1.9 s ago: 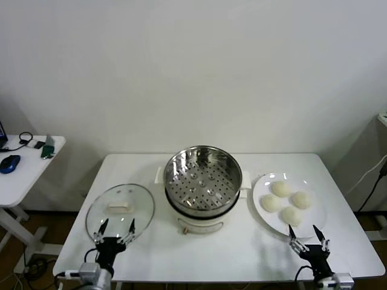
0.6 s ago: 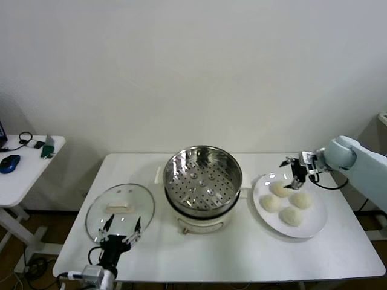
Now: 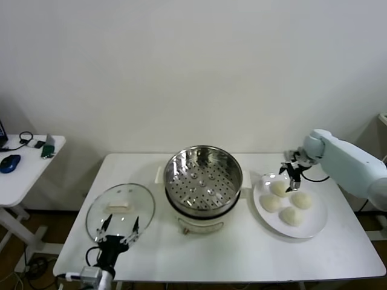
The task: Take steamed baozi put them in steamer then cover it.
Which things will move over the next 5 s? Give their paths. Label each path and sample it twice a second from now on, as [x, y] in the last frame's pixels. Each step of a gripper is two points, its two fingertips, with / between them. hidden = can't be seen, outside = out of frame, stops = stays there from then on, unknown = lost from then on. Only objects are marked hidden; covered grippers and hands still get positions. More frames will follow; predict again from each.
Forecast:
white baozi: [280, 188] [279, 188] [274, 171] [242, 141] [213, 150] [203, 161] [202, 165] stops
robot's right gripper: [280, 176]/[286, 194] [280, 180]/[285, 195] [272, 161]/[278, 175] [219, 130]/[233, 141] [196, 155]/[214, 159] [196, 165]/[213, 168] [193, 163]/[213, 168] [234, 138]/[253, 153] [283, 173]/[293, 195] [276, 188]/[282, 209] [269, 192]/[273, 211]

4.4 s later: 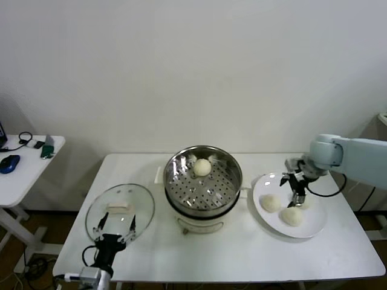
white baozi: [270, 202] [270, 199] [269, 195] [262, 183] [229, 140] [186, 164] [186, 179] [183, 181] stops
robot's right gripper: [279, 188]/[285, 209] [269, 192]/[274, 212] [269, 194]/[272, 209] [264, 163]/[267, 179] [211, 135]/[215, 153] [187, 161]/[192, 178] [184, 172]/[189, 188] [185, 165]/[191, 186] [252, 155]/[262, 176] [293, 186]/[303, 207] [292, 197]/[300, 219]

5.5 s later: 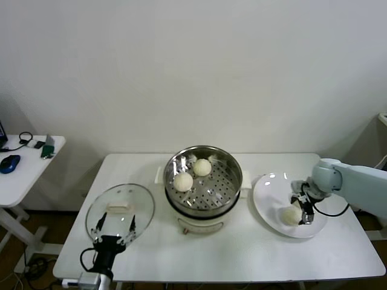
white baozi: [292, 216] [290, 214] [272, 173] [241, 158] [207, 183] [202, 198] stops
robot's right gripper: [292, 204]/[299, 225] [289, 205]/[295, 222] [275, 165]/[285, 181] [217, 148]/[236, 159] [198, 186]/[219, 190] [193, 198]/[213, 200] [196, 191]/[221, 195] [261, 155]/[280, 172] [295, 170]/[307, 189] [301, 185]/[311, 203] [299, 189]/[307, 206]

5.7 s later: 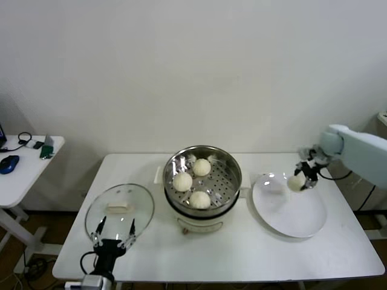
white baozi: [296, 182] [250, 150] [223, 174] [222, 180] stops
robot's left gripper: [106, 217]/[133, 219] [109, 214]/[136, 217] [104, 214]/[132, 216] [103, 213]/[130, 214] [103, 210]/[131, 212] [98, 210]/[126, 210] [97, 206]/[126, 207] [102, 199]/[129, 203] [87, 200]/[112, 209] [97, 204]/[111, 215] [106, 201]/[114, 213]
robot's right gripper: [292, 170]/[298, 184] [244, 145]/[252, 161] [223, 167]/[231, 183] [221, 173]/[229, 188] [217, 158]/[226, 178] [219, 112]/[213, 133] [257, 110]/[239, 124] [297, 159]/[275, 164] [320, 206]/[296, 206] [318, 234]/[293, 231] [316, 242]/[292, 239]

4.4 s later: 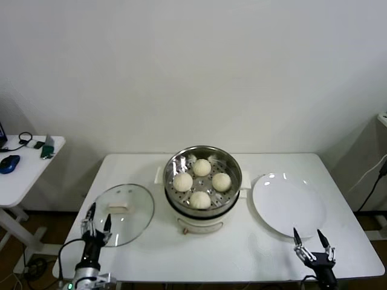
glass lid with white handle: [120, 214] [120, 214] [120, 214] [120, 214] [119, 213] [112, 196] [124, 179] [157, 170] [192, 175] [205, 178] [203, 178]
robot's left gripper: [96, 203]/[111, 214] [104, 203]/[114, 214] [109, 195]/[115, 207] [111, 195]/[116, 204] [116, 199]/[116, 201] [106, 186]/[107, 187] [105, 155]/[106, 157] [151, 150]/[152, 152] [192, 154]/[193, 155] [203, 158]/[203, 159] [202, 158]/[202, 160]
robot's right gripper: [318, 230]/[294, 228] [317, 241]/[292, 238] [317, 245]/[292, 241] [315, 246]/[291, 242] [317, 246]/[292, 242] [324, 244]/[298, 239] [323, 240]/[297, 236] [319, 239]/[293, 234] [321, 240]/[295, 235] [324, 242]/[298, 237] [326, 242]/[300, 237]

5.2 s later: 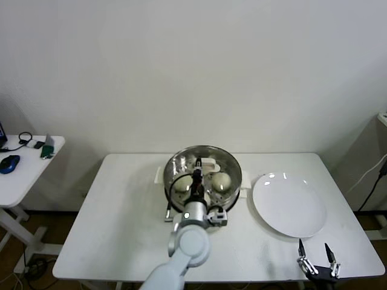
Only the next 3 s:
robot's left gripper: [200, 157]/[200, 159] [199, 159]/[199, 160] [199, 153]/[200, 161] [199, 154]/[202, 172] [174, 149]/[188, 167] [120, 170]/[145, 180] [104, 201]/[130, 205]
robot's right gripper: [326, 242]/[300, 237] [325, 241]/[299, 236] [322, 239]/[297, 236] [320, 238]/[295, 234] [322, 235]/[297, 230] [317, 227]/[291, 224] [312, 226]/[286, 224]

